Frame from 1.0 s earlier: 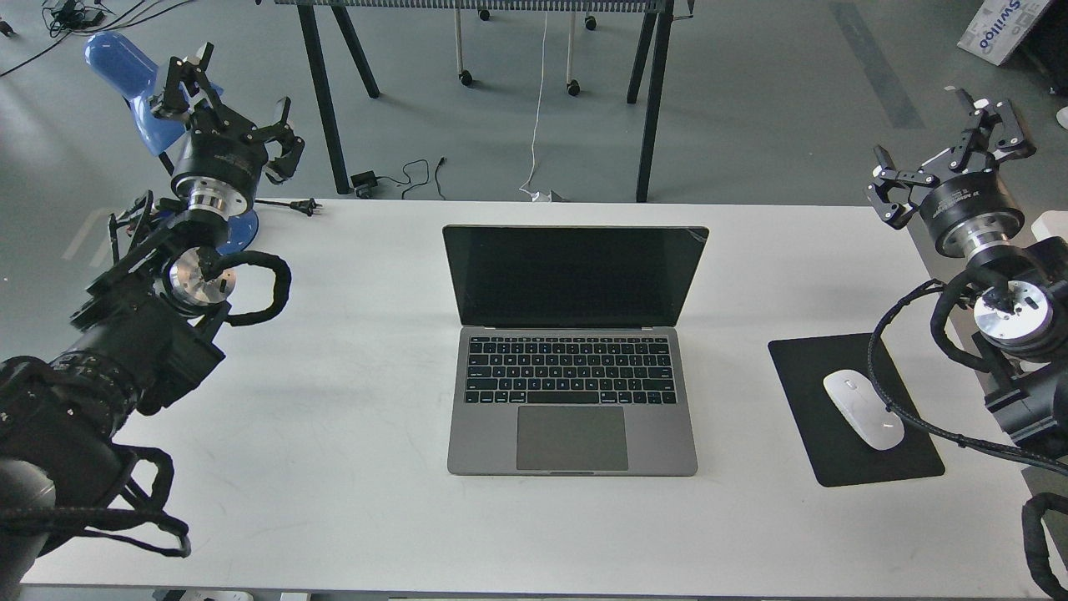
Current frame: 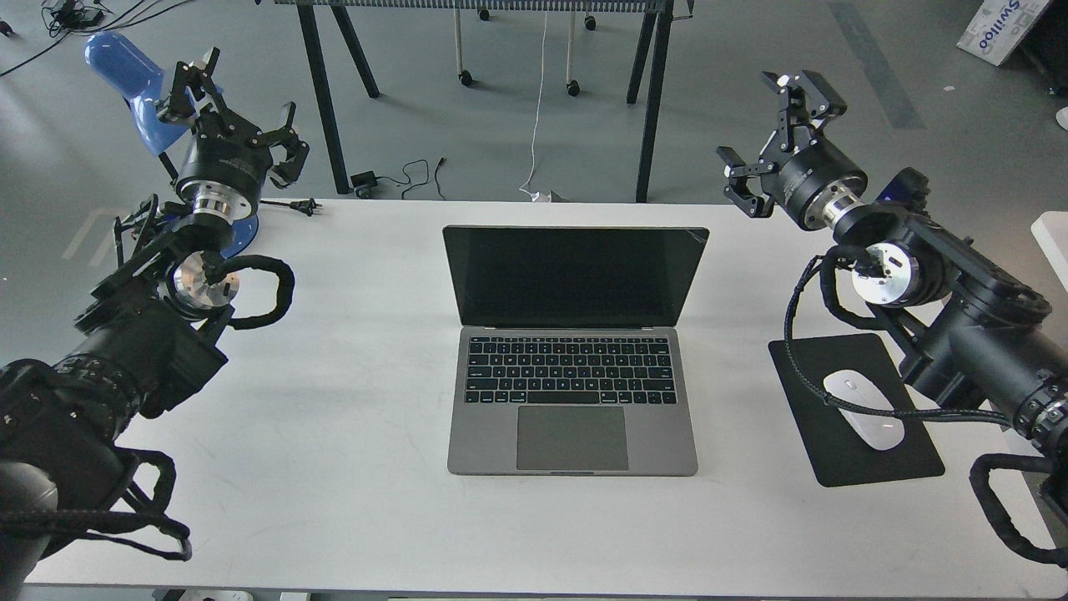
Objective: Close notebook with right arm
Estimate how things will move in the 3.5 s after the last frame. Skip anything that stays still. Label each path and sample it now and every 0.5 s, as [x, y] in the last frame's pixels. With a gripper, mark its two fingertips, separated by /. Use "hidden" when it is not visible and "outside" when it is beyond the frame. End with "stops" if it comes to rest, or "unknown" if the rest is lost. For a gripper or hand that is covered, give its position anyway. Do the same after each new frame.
grey laptop: [572, 351] [572, 363] [572, 380] [572, 397] stops
robot's right gripper: [762, 78]/[722, 146] [656, 134]/[632, 204] [697, 180]/[673, 249] [689, 234]/[672, 300] [651, 319]/[652, 380] [643, 341]/[651, 400] [665, 271]/[661, 332] [878, 51]/[819, 119]

